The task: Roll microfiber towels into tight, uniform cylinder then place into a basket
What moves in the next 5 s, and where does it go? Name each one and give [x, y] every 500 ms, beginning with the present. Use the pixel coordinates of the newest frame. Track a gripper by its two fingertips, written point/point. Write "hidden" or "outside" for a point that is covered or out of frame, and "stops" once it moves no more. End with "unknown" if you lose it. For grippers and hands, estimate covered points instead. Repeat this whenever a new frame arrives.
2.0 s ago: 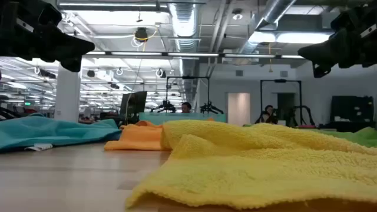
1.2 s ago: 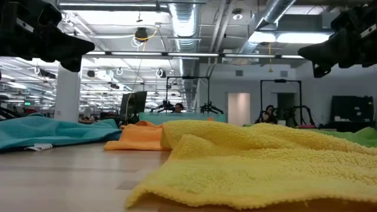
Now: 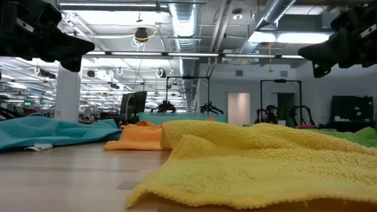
robot's right gripper: [301, 48]/[299, 49] [301, 48]/[300, 49] [301, 48]/[300, 49] [301, 48]/[300, 49] [301, 47]/[300, 49] [301, 48]/[300, 49] [301, 48]/[299, 49] [301, 48]/[299, 49] [301, 37]/[299, 39] [304, 12]/[302, 14] outside

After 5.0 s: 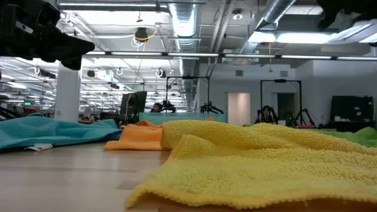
yellow microfiber towel: [265, 160] [265, 160] [265, 160] [265, 160] [265, 160] [265, 160] [265, 160] [265, 160] [266, 159] [272, 156] [285, 151]
robot's left gripper: [94, 48]/[94, 48] [94, 48]/[94, 48] [94, 48]/[94, 48] [94, 48]/[94, 48] [94, 48]/[94, 48] [94, 48]/[94, 48] [94, 48]/[94, 48] [94, 48]/[92, 46] [96, 50]/[90, 44] [97, 48]/[92, 41] [100, 45]/[96, 38]
robot's right gripper: outside outside [319, 21]/[301, 41] [319, 72]/[303, 85] [319, 104]/[306, 114] [336, 136]/[318, 141] [338, 147]/[327, 150] [337, 150]/[336, 150] [326, 123]/[325, 124] [292, 92]/[292, 92] [277, 90]/[277, 90]

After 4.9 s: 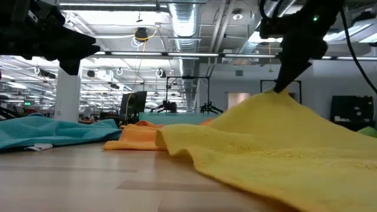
robot's left gripper: [99, 49]/[96, 42] [96, 34]/[91, 27] [106, 37]/[101, 29] [140, 46]/[135, 34] [172, 99]/[174, 86] [166, 113]/[172, 101] [167, 130]/[176, 120] [174, 142]/[185, 132] [176, 140]/[185, 133] [182, 135]/[182, 134] [182, 131]/[182, 131]
robot's right gripper: [277, 89]/[277, 89] [279, 94]/[279, 94] [283, 95]/[283, 95] stops

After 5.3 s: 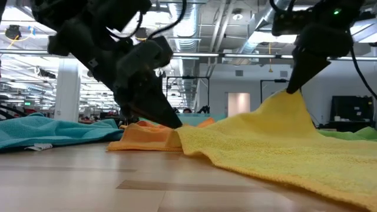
yellow microfiber towel: [289, 150] [283, 138] [254, 107] [232, 84] [213, 61] [210, 45] [204, 39] [194, 41] [206, 84] [213, 121] [205, 138]
robot's left gripper: [181, 125]/[181, 125] [166, 87]/[166, 87] [155, 22]/[155, 22] outside outside outside outside outside outside [116, 25]/[116, 25] [133, 49]/[133, 49]
robot's right gripper: [291, 90]/[291, 90] [299, 58]/[298, 59] outside outside outside outside outside outside outside [340, 35]/[340, 35] [303, 82]/[303, 82]

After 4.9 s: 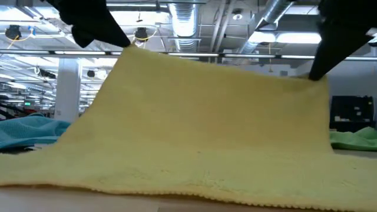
yellow microfiber towel: [206, 135] [201, 146] [198, 152] [197, 153] [197, 153] [197, 153] [196, 153] [190, 158] [186, 165] stops
orange microfiber towel: hidden [196, 138] [196, 138] [196, 138] [196, 138] [196, 138] [196, 138] [215, 135] [246, 131] [261, 129] [269, 128]
green microfiber towel: [321, 137] [321, 137] [321, 137] [321, 137] [321, 137] [321, 137] [321, 137] [326, 137] [334, 135] [338, 134] [340, 134]
robot's left gripper: [130, 45]/[130, 45] [127, 68]/[127, 68] [124, 73]/[124, 69] [131, 97]/[121, 90] [134, 132]/[124, 128] [112, 145]/[95, 137] [101, 154]/[85, 148] [68, 162]/[43, 155] [50, 164]/[18, 158] [55, 163]/[26, 157] [57, 163]/[29, 157]
robot's right gripper: [313, 76]/[313, 76] [290, 105]/[290, 104] [297, 101]/[295, 90] [276, 63]/[276, 55] [239, 65]/[240, 63] [201, 99]/[202, 100] [203, 137]/[203, 137] [223, 140]/[223, 140] [269, 133]/[269, 133] [276, 114]/[276, 114] [271, 85]/[271, 85]

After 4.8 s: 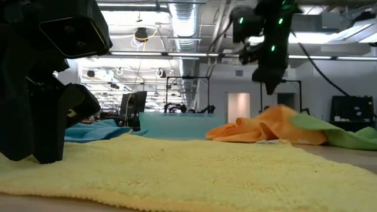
robot's left gripper: [56, 163]/[27, 157] [57, 163]/[29, 157] [89, 153]/[69, 150] [79, 153]/[54, 147] [82, 140]/[56, 135] [89, 87]/[65, 81] [22, 69]/outside outside outside outside outside
robot's right gripper: [270, 93]/[270, 92] [257, 98]/[257, 98] [249, 120]/[249, 120] [267, 138]/[267, 138] [268, 123]/[269, 123] [266, 76]/[266, 76] [312, 17]/[305, 21] outside/[290, 11] outside/[300, 58] outside/[334, 120] outside

